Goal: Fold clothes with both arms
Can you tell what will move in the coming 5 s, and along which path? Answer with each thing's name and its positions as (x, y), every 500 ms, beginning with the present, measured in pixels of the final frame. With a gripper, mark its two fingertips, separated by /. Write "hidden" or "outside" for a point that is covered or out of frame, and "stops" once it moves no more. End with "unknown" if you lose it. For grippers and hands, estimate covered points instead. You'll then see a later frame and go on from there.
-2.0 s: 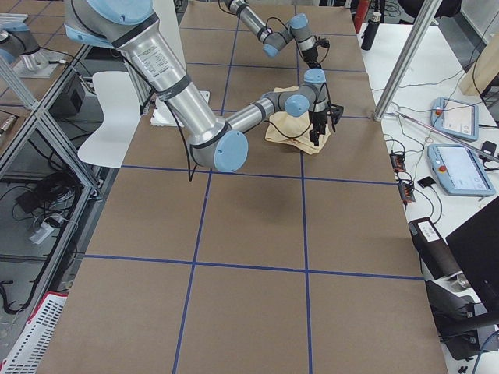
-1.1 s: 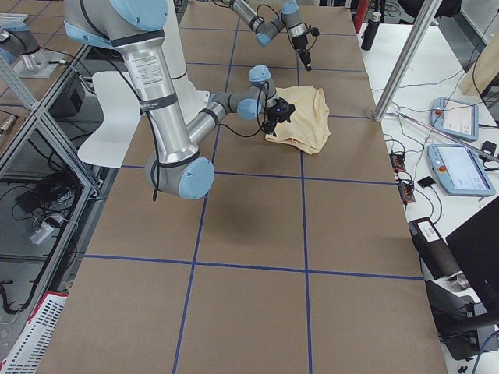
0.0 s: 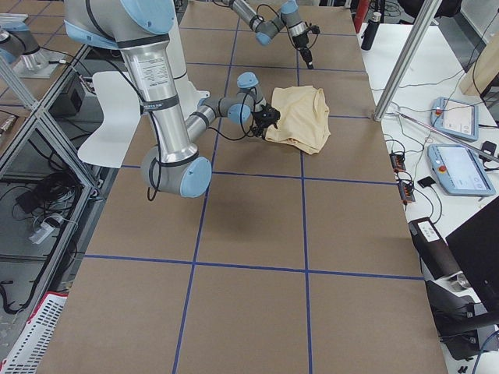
pale yellow shirt: (299, 119) (299, 119) (297, 119) (291, 121) (286, 122) (276, 123) (260, 126) (255, 127) stops
robot's left gripper: (310, 69)/(311, 70) (310, 69)/(311, 70) (310, 68)/(312, 69) (310, 68)/(312, 69) (310, 68)/(312, 69) (307, 69)/(308, 69) (295, 68)/(297, 68) (267, 82)/(270, 83) (256, 91)/(259, 94) (261, 95)/(264, 98) (265, 95)/(265, 95)
robot's right gripper: (276, 129)/(264, 139) (275, 131)/(264, 139) (275, 133)/(265, 141) (270, 136)/(269, 138) (263, 129)/(263, 129) (225, 121)/(225, 121) (202, 119)/(194, 124) (222, 108)/(208, 118) (243, 107)/(228, 118) (245, 110)/(231, 120) (245, 111)/(232, 122)

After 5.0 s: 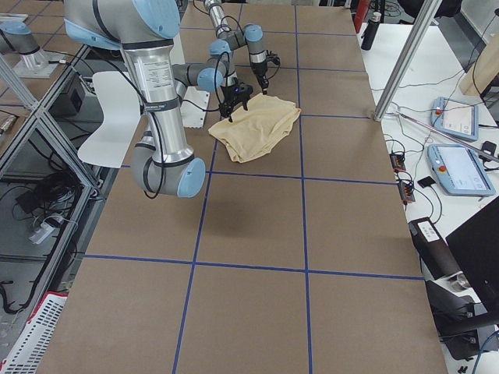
pale yellow shirt: (255, 127) (260, 120) (264, 114) (275, 106) (280, 102) stops
robot's left gripper: (265, 95)/(265, 95) (267, 91)/(267, 91) (287, 78)/(287, 78) (314, 79)/(314, 79) (318, 74)/(320, 77) (314, 67)/(315, 70) stops
robot's right gripper: (245, 111)/(232, 122) (246, 112)/(232, 123) (247, 110)/(233, 121) (248, 110)/(234, 121) (251, 106)/(237, 117) (255, 106)/(239, 114) (254, 106)/(239, 113) (249, 109)/(234, 116) (249, 112)/(233, 118) (249, 113)/(234, 119) (245, 116)/(239, 118)

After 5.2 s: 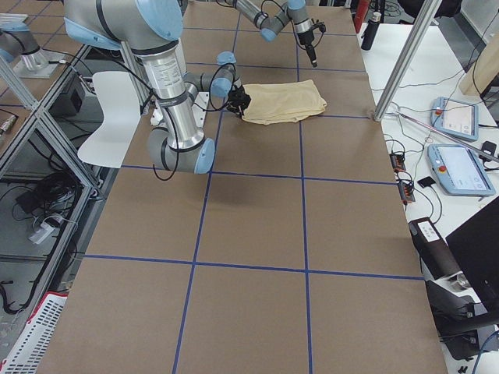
pale yellow shirt: (281, 102) (280, 103) (274, 105) (269, 105) (268, 105) (268, 105) (268, 105) (268, 105) (265, 105) stops
robot's left gripper: (313, 65)/(315, 68) (311, 63)/(313, 66) (288, 62)/(292, 62) (245, 74)/(250, 75) (229, 84)/(234, 85) (227, 85)/(233, 86) (227, 88)/(232, 90) (229, 90)/(232, 91) (230, 88)/(230, 88) (217, 80)/(218, 80) (229, 72)/(229, 72)
robot's right gripper: (243, 116)/(241, 117) (242, 116)/(241, 116) (231, 114)/(230, 114) (226, 113)/(225, 113) (225, 112)/(225, 113) (225, 113)/(224, 114) (225, 113)/(224, 113) (225, 113)/(225, 113) (225, 113)/(225, 113) (222, 110)/(221, 110) (241, 97)/(240, 97)

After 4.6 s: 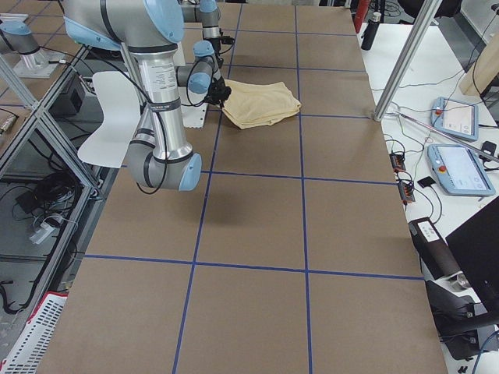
pale yellow shirt: (259, 104) (263, 104) (268, 104) (271, 103) (275, 101) (279, 100) stops
robot's left gripper: (217, 79)/(217, 79) (233, 70)/(233, 70) (252, 73)/(252, 73) (276, 75)/(276, 75) (287, 80)/(287, 80) (294, 77)/(298, 78) (299, 65)/(306, 68) (300, 46)/(300, 51) (299, 20)/(293, 27) (296, 7)/(289, 13) outside/(292, 5)
robot's right gripper: (223, 107)/(222, 108) (247, 96)/(246, 96) (271, 97)/(270, 98) (291, 99)/(291, 99) (301, 103)/(299, 105) (320, 101)/(309, 111) (330, 108)/(319, 119) (331, 143)/(323, 159) (321, 194)/(321, 216) (305, 227)/(311, 252) (297, 225)/(303, 251)

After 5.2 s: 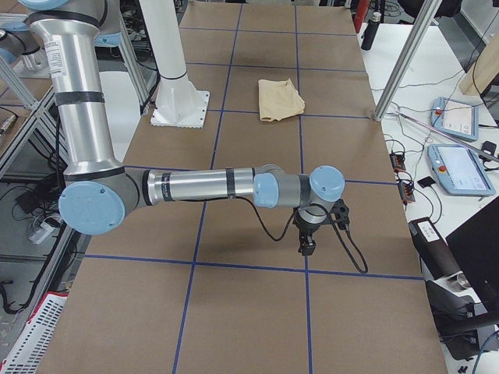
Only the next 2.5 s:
robot's right gripper: (295, 225)/(301, 251) (295, 226)/(300, 252) (290, 224)/(296, 249) (284, 224)/(289, 250) (285, 222)/(290, 247) (286, 220)/(292, 246)

